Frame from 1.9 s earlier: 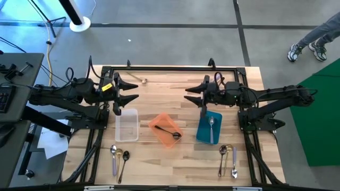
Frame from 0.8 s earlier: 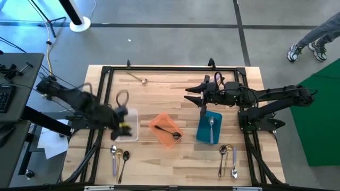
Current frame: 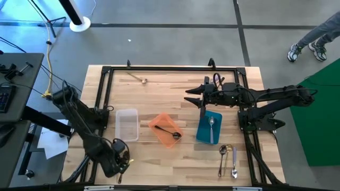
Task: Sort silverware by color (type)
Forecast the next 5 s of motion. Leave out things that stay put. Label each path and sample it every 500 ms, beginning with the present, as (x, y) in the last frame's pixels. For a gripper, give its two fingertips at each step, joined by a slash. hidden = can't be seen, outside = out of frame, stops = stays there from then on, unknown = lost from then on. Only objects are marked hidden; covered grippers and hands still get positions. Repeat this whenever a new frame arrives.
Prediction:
black spoon: (124, 164) (124, 164) (124, 164) (124, 164) (124, 164) (124, 164) (125, 164) (126, 166) (127, 165) (131, 160) (135, 155)
robot's left gripper: (116, 160)/(122, 165) (121, 160)/(127, 164) (121, 166)/(128, 169) (121, 161)/(128, 164) (123, 162)/(130, 165) (122, 163)/(128, 166) (124, 163)/(129, 166) (127, 165)/(127, 165) (129, 163)/(129, 163) (132, 159)/(132, 159) (135, 154)/(135, 154)

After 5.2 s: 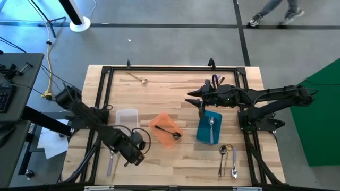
black spoon: (136, 153) (146, 133) (155, 113) (160, 106) (156, 105) (156, 104) (157, 105) (160, 109) (163, 118) (166, 126) (167, 130)
robot's left gripper: (137, 152)/(137, 152) (150, 132)/(150, 132) (163, 107)/(163, 107) (161, 110)/(161, 110) (158, 107)/(158, 107) (159, 106)/(159, 106) (159, 106)/(159, 106) (162, 111)/(162, 111) (166, 124)/(166, 124) (169, 128)/(169, 128) (164, 131)/(164, 131)
robot's right gripper: (186, 100)/(187, 95) (186, 101)/(187, 96) (185, 103)/(184, 98) (185, 103)/(185, 98) (179, 106)/(178, 100) (179, 106)/(178, 100) (179, 106)/(178, 100) (179, 106)/(178, 100) (182, 104)/(182, 99) (186, 104)/(186, 99) (186, 105)/(186, 99)

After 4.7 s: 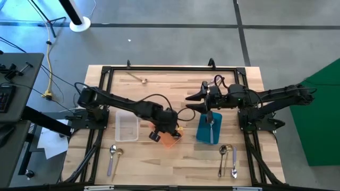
robot's left gripper: (167, 130)/(167, 130) (166, 132)/(166, 132) (164, 132)/(164, 132) (165, 132)/(164, 133) (165, 130)/(164, 134) (161, 120)/(160, 124) (157, 95)/(158, 101) (150, 88)/(150, 94) stops

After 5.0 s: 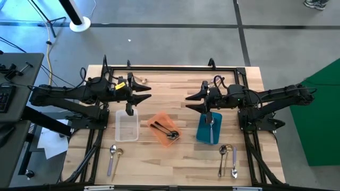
robot's right gripper: (186, 105)/(186, 99) (186, 105)/(186, 99) (186, 104)/(185, 99) (186, 105)/(185, 99) (187, 109)/(186, 104) (198, 137)/(197, 136) (223, 163)/(227, 163) (223, 158)/(228, 157) (219, 162)/(224, 161) (220, 160)/(225, 159) (222, 159)/(222, 159)

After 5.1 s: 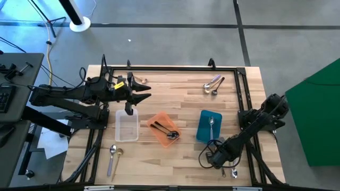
black spoon: (221, 159) (216, 159) (211, 159) (183, 133) (170, 105) (183, 92) (182, 93) (182, 94) (182, 94) (182, 94) (176, 100)
robot's right gripper: (222, 159)/(222, 159) (221, 160)/(221, 160) (212, 162)/(212, 162) (183, 137)/(183, 137) (168, 104)/(168, 104) (181, 95)/(181, 95) (180, 95)/(180, 95) (180, 96)/(180, 96) stops

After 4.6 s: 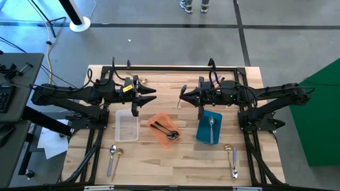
black spoon: (182, 94) (175, 102) (168, 109) (160, 117) (163, 123) (166, 129) stops
robot's left gripper: (156, 91)/(157, 97) (155, 86)/(155, 91) (153, 81)/(153, 87) (152, 81)/(153, 87) (152, 81)/(153, 87) (152, 81)/(153, 87) (152, 80)/(153, 87) (152, 80)/(153, 87) (152, 81)/(153, 87) (153, 83)/(153, 89) (152, 87)/(152, 93)
robot's right gripper: (180, 96)/(180, 96) (177, 100)/(177, 100) (164, 117)/(164, 117) (162, 120)/(162, 120) (164, 128)/(164, 128) (165, 128)/(165, 128) (166, 128)/(166, 128) (165, 128)/(166, 128) (164, 128)/(165, 126) (179, 116)/(180, 113) (189, 104)/(190, 102)

